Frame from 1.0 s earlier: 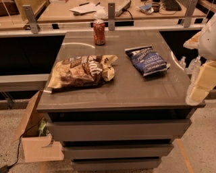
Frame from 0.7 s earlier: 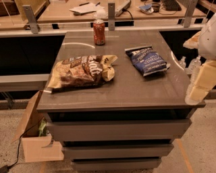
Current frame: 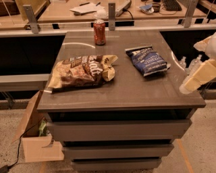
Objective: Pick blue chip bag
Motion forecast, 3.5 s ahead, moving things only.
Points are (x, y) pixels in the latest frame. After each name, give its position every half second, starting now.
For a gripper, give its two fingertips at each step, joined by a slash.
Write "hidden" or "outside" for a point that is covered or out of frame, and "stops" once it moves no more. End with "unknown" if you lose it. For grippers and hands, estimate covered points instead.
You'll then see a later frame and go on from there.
blue chip bag: (147, 61) (147, 61) (147, 61) (147, 61) (146, 60) (144, 58) (143, 57) (140, 52)
robot gripper: (183, 90)/(195, 46) (175, 82)/(189, 46) (167, 75)/(183, 46) (160, 75)/(173, 47) (156, 72)/(166, 49) (152, 69)/(160, 52) (149, 66)/(155, 54) (150, 58)/(154, 49)

